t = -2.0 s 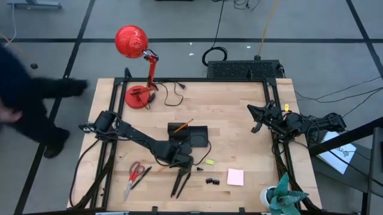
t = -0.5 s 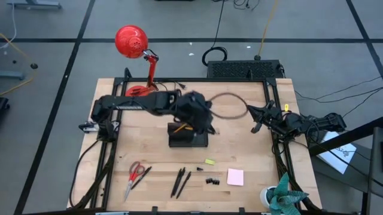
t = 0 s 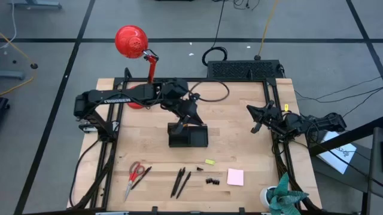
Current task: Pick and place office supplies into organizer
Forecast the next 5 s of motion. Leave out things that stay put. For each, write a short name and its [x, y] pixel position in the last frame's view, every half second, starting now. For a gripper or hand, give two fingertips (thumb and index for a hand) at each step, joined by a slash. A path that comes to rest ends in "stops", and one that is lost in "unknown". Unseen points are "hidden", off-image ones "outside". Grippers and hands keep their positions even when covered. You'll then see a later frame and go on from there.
orange pencil: [189, 125] [181, 124] [181, 124] [180, 127] stops
robot's left gripper: [202, 123]/[202, 124] [194, 119]/[193, 120] [190, 117]/[190, 118] [186, 119]/[186, 120] [186, 125]/[185, 126] [187, 123]/[186, 126] [185, 113]/[185, 120] [160, 133]/[160, 134] [164, 146]/[164, 146] [164, 138]/[164, 138] [165, 131]/[165, 133]
robot's right gripper: [246, 107]/[247, 107] [246, 107]/[247, 107] [246, 107]/[247, 107] [246, 107]/[246, 107] [247, 107]/[247, 107] [246, 107]/[246, 107] [246, 107]/[246, 107] [244, 111]/[244, 111] [242, 116]/[242, 116] [239, 127]/[239, 127] [234, 129]/[234, 129]

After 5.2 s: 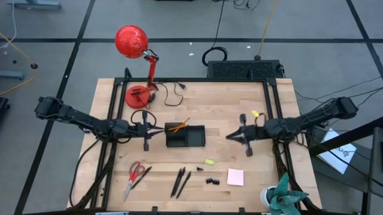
black binder clip: [216, 182] [216, 182] [216, 182] [216, 182] [216, 182] [216, 182] [215, 180] [215, 170] [216, 153] [210, 144] [191, 143]
robot's right gripper: [226, 137]/[226, 136] [212, 170]/[211, 166] [215, 179]/[214, 169] [218, 180]/[217, 171] [216, 183]/[216, 174] [215, 183]/[215, 176] [213, 180]/[213, 180] [214, 173]/[214, 173] [218, 154]/[218, 154] [212, 144]/[212, 144] [187, 144]/[187, 144]

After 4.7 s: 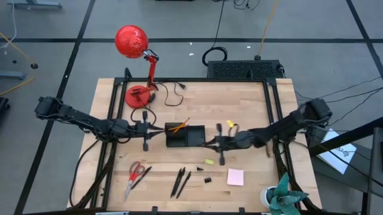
black binder clip: [202, 145] [183, 142] [180, 139] [179, 140] [180, 140] [180, 140] [180, 140] [181, 140] [182, 140] [186, 139] [186, 139]
hand on the left: outside outside outside outside outside outside outside outside [23, 49]/[19, 45] [75, 32]/[74, 38] outside
hand on the right: outside outside outside outside outside outside outside outside [38, 108]/[49, 111] [142, 7]/[144, 13] outside
robot's right gripper: [201, 145]/[201, 145] [183, 145]/[183, 145] [178, 141]/[178, 141] [177, 141]/[177, 141] [178, 140]/[178, 140] [178, 142]/[178, 139] [189, 137]/[189, 137] [205, 130]/[205, 130] [207, 128]/[207, 128] [207, 128]/[207, 128] [210, 143]/[210, 143]

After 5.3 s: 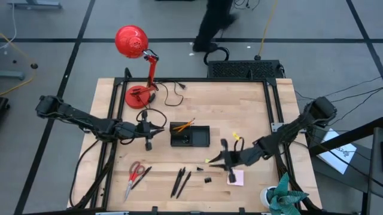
black binder clip: [208, 180] [208, 180] [208, 180] [206, 178] [203, 177] [194, 157] [186, 137] [179, 139] stops
robot's right gripper: [209, 165]/[209, 163] [207, 181]/[205, 172] [206, 181]/[205, 174] [205, 178]/[205, 177] [203, 177]/[203, 177] [193, 156]/[193, 156] [185, 140]/[185, 140] [177, 142]/[177, 142] [180, 139]/[180, 139] stops

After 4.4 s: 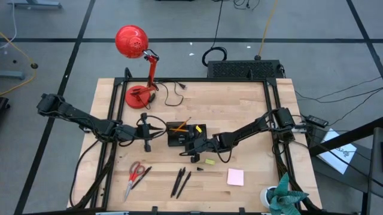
robot's right gripper: [181, 141]/[181, 141] [181, 141]/[181, 139] [188, 145]/[188, 144] [205, 151]/[205, 151] [209, 149]/[209, 149] [210, 149]/[210, 149] [207, 164]/[206, 162] [201, 180]/[200, 169] [197, 174]/[196, 163] [198, 173]/[198, 163] [198, 171]/[197, 166]

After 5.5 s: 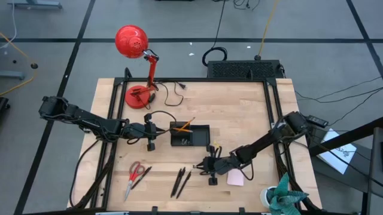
black binder clip: [195, 167] [194, 165] [204, 151] [200, 146] [187, 145] [181, 140] [180, 139] [179, 140] stops
robot's left gripper: [165, 131]/[165, 132] [165, 131]/[165, 132] [165, 131]/[165, 132] [165, 130]/[165, 132] [165, 130]/[165, 131] [165, 130]/[165, 131] [165, 130]/[165, 131] [165, 130]/[165, 131] [165, 130]/[165, 131] [164, 121]/[165, 122] [165, 123]/[166, 124]
robot's right gripper: [196, 167]/[196, 166] [194, 164]/[194, 164] [206, 150]/[206, 149] [206, 146]/[206, 145] [186, 147]/[186, 147] [183, 141]/[183, 141] [184, 139]/[184, 139] [184, 141]/[185, 138] [183, 141]/[184, 139] [193, 138]/[193, 138] [214, 120]/[214, 120]

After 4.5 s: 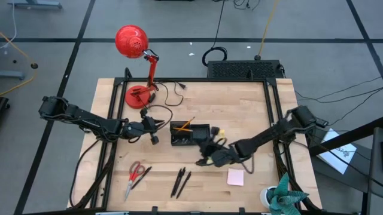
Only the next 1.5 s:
robot's right gripper: [193, 138]/[193, 138] [214, 120]/[214, 120] [208, 117]/[208, 117] [203, 123]/[203, 123]

